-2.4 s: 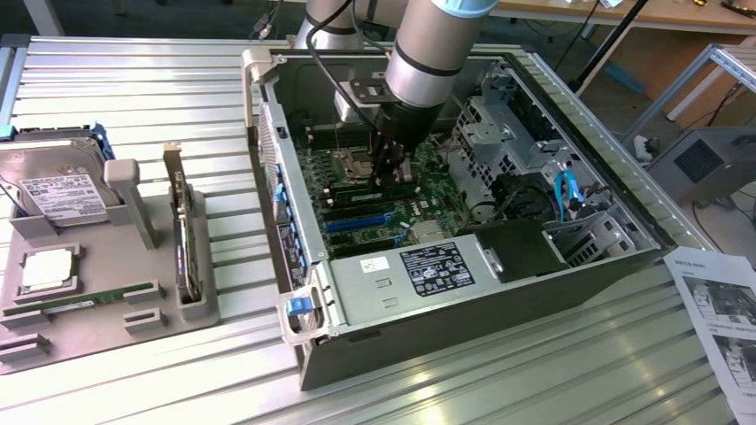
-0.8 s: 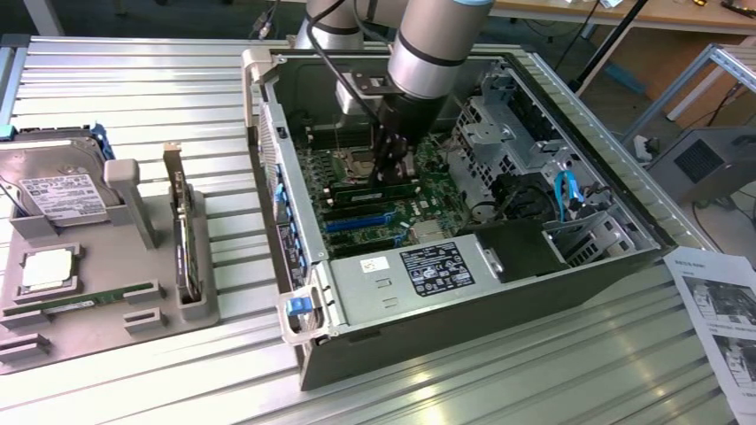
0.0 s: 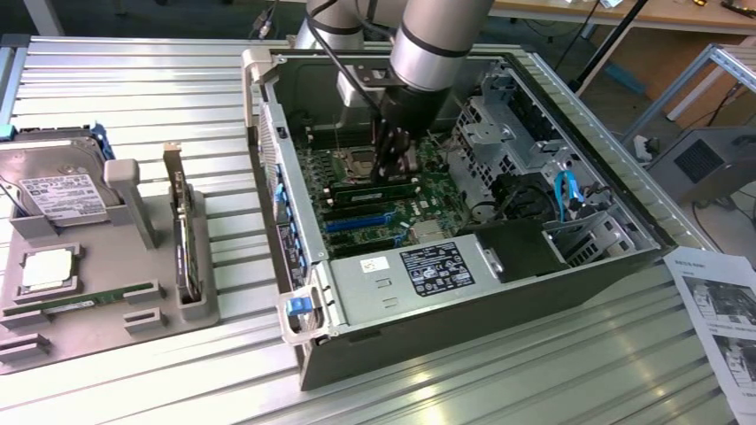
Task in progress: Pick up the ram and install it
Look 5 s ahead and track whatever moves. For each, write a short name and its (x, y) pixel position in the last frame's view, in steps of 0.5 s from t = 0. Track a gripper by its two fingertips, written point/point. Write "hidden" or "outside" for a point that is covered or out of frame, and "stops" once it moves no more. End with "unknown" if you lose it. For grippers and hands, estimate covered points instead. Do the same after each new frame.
black robot gripper: (377, 183)/(376, 177) (376, 182)/(375, 177) (375, 181)/(374, 177) (367, 182)/(365, 178) (357, 183)/(356, 180) (350, 184)/(349, 181) (349, 185)/(347, 181) stops

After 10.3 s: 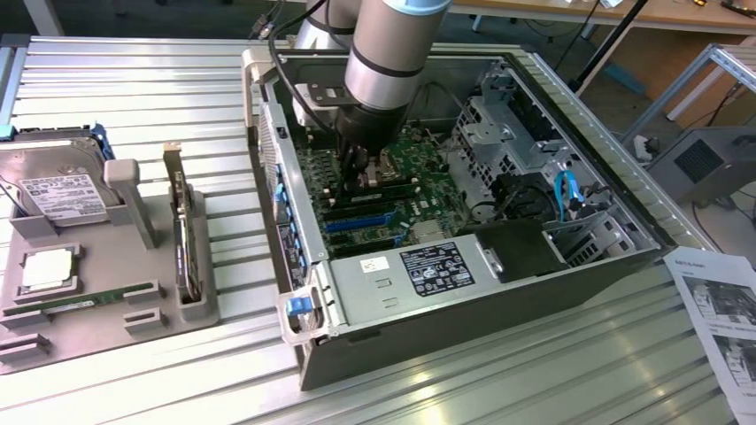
black robot gripper: (345, 196)/(344, 192) (345, 196)/(344, 193) (345, 197)/(344, 193) (345, 197)/(344, 194) (345, 197)/(344, 194) (345, 195)/(344, 192) (345, 193)/(344, 189) (345, 189)/(344, 185) (346, 186)/(345, 182) (347, 182)/(346, 179) (349, 179)/(348, 175)

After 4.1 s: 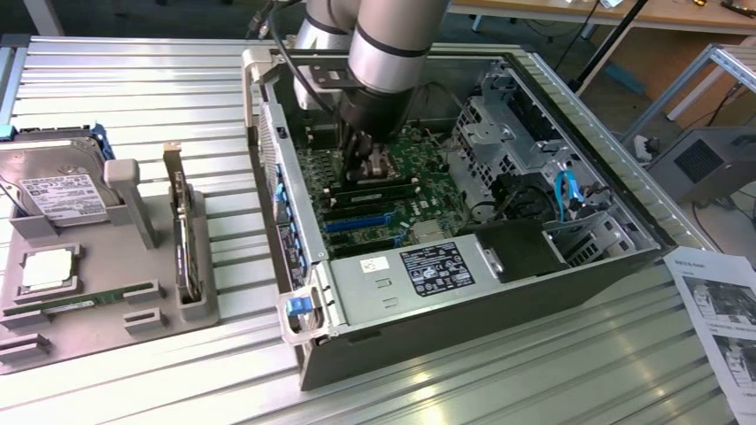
black robot gripper: (346, 185)/(345, 182) (348, 182)/(346, 178) (349, 178)/(348, 175) (350, 175)/(349, 171) (352, 171)/(351, 168) (353, 168)/(352, 164) (354, 166)/(353, 163) (358, 166)/(356, 163) (363, 166)/(361, 163) (371, 165)/(370, 162) (379, 165)/(378, 162)

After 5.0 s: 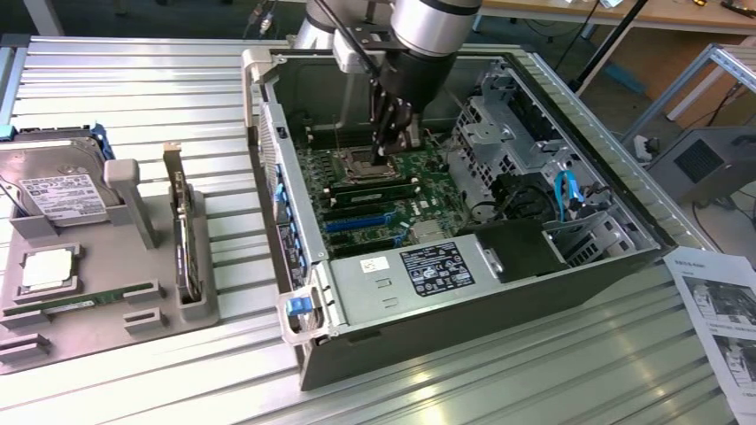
black robot gripper: (379, 165)/(378, 162) (387, 164)/(386, 160) (395, 163)/(393, 159) (400, 162)/(399, 158) (402, 162)/(401, 158) (403, 161)/(402, 158) (403, 159)/(402, 155) (404, 157)/(402, 153) (404, 154)/(403, 150) (406, 149)/(405, 146) (408, 145)/(407, 141)

